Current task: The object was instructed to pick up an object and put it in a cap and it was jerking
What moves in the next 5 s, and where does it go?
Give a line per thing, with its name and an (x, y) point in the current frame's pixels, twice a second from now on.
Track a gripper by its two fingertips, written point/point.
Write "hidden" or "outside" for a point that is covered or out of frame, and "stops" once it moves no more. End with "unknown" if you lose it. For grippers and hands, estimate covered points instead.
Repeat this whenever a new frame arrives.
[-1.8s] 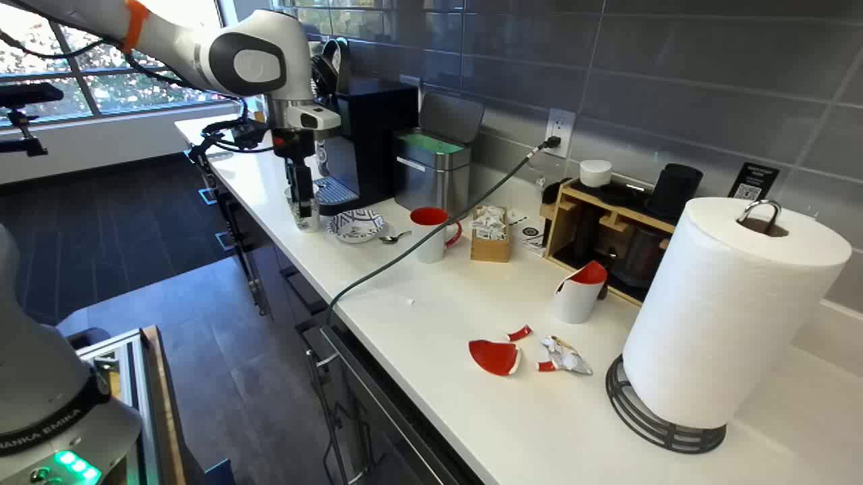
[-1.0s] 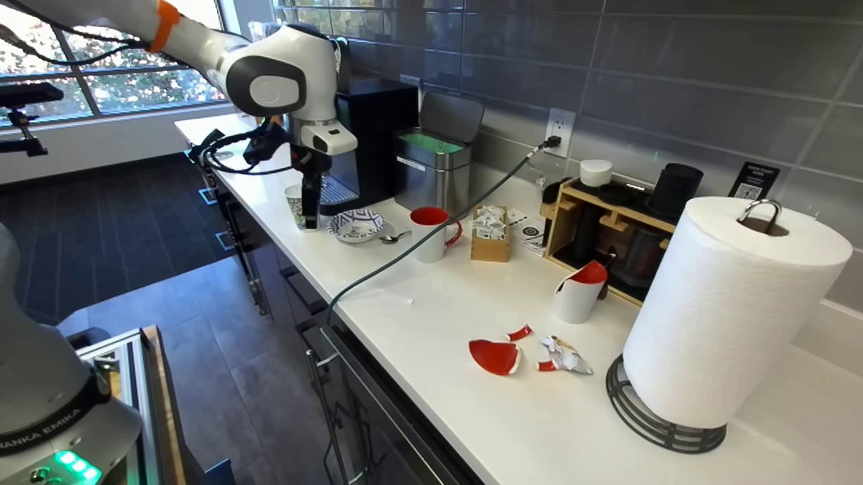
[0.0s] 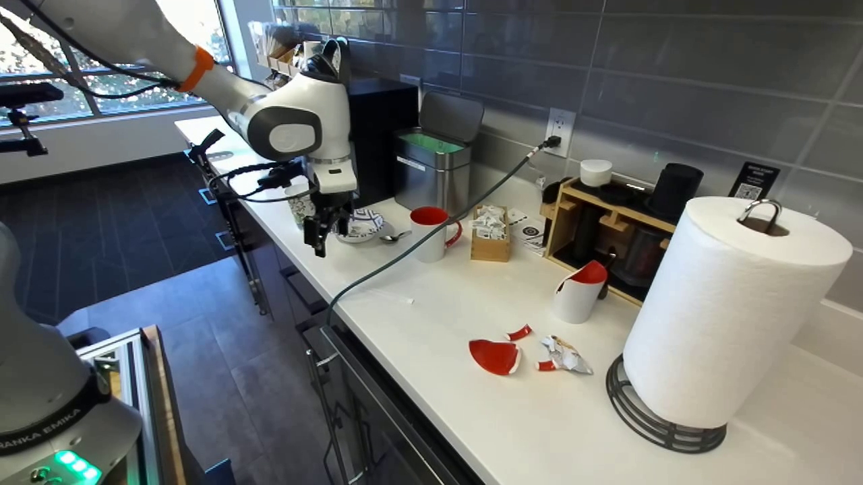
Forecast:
thin white plastic utensil: (380, 291) (380, 291) (380, 291) (380, 291) (380, 291) (380, 291) (380, 291) (380, 291) (380, 291) (378, 292) (378, 261)
gripper: (322, 256)/(343, 236) (330, 269)/(354, 251) (345, 283)/(363, 257) (332, 292)/(352, 267) (330, 285)/(348, 267) (334, 276)/(350, 264) (335, 282)/(351, 269) (341, 285)/(355, 275) (345, 285)/(357, 276) (352, 280)/(353, 279) (355, 266)/(356, 265)

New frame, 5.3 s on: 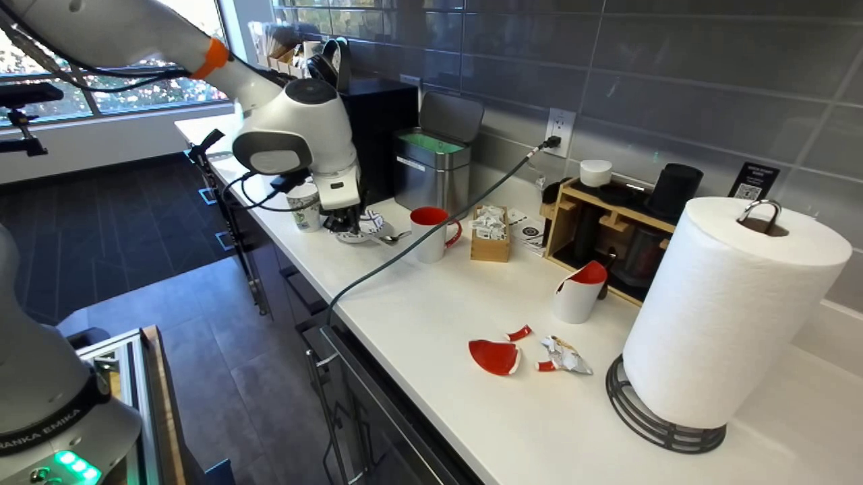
thin white plastic utensil: (379, 240) (369, 194) (364, 178) (359, 174) hidden hidden hidden hidden hidden hidden hidden
gripper: (354, 233)/(355, 232) (336, 188)/(337, 187) (325, 177)/(325, 176) (307, 152)/(307, 151) (292, 126)/(293, 125) (316, 144)/(317, 143) (369, 155)/(370, 155) (378, 154)/(379, 153) (383, 151)/(384, 150) (391, 157)/(398, 154) (385, 163)/(413, 151)

